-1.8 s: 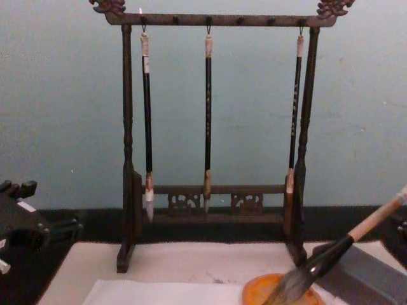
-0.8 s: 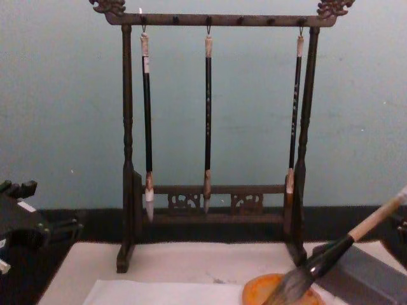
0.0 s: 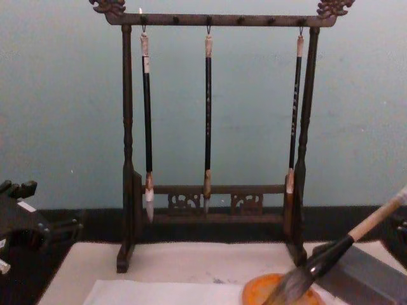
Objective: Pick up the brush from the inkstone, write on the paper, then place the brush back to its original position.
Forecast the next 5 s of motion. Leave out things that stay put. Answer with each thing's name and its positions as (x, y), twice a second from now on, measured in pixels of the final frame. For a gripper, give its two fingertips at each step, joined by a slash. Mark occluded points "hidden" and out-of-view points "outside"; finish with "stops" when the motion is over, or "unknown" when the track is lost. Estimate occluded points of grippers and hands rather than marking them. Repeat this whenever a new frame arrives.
right gripper: (394, 226)/(406, 193) (394, 225)/(406, 193) (392, 210)/(406, 203) (390, 193)/(406, 212) (376, 193)/(400, 217) (362, 193)/(392, 222) (358, 194)/(387, 223) (360, 195)/(389, 224) (365, 199)/(388, 221) (371, 205)/(387, 218) (372, 199)/(385, 208)

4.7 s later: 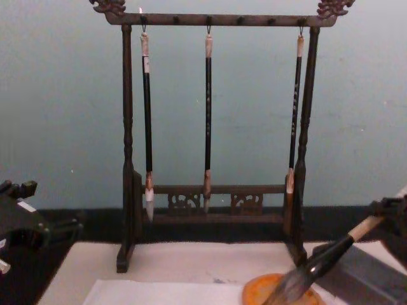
large calligraphy brush with wooden handle: (336, 250) (334, 237) (333, 225) (329, 208) (307, 179) (269, 172) (231, 180) (212, 193) (211, 201) (211, 209) (221, 202)
right gripper: (374, 208)/(387, 216) (371, 194)/(383, 203) (369, 180)/(380, 190) (363, 160)/(373, 171) (331, 125)/(342, 133) (283, 114)/(293, 119) (238, 123)/(250, 126) (216, 136)/(229, 137) (214, 147)/(227, 146) (212, 158)/(225, 156) (222, 151)/(236, 150)

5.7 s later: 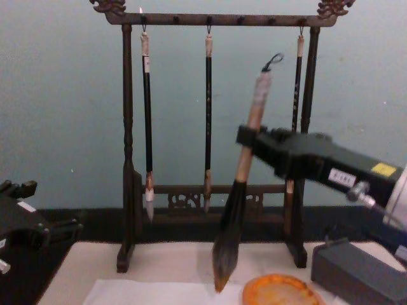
large calligraphy brush with wooden handle: (239, 186) (272, 196) (305, 207) (338, 217) (334, 227) (334, 233) (334, 237) (334, 242) (335, 247) stops
right gripper: (242, 135)/(256, 135) (285, 144)/(298, 148) (328, 154)/(340, 161) (371, 163)/(382, 175) (367, 179)/(378, 190) (367, 187)/(377, 199) (365, 185)/(380, 204) (362, 178)/(383, 209) (359, 171)/(386, 214) (372, 178)/(395, 214) (385, 185)/(403, 213)

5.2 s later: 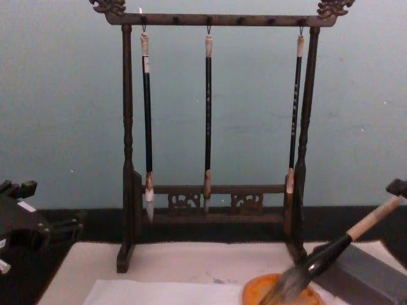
right gripper: (390, 187)/(406, 213) (406, 207)/(406, 203) (377, 217)/(406, 197) (362, 232)/(406, 203) stops

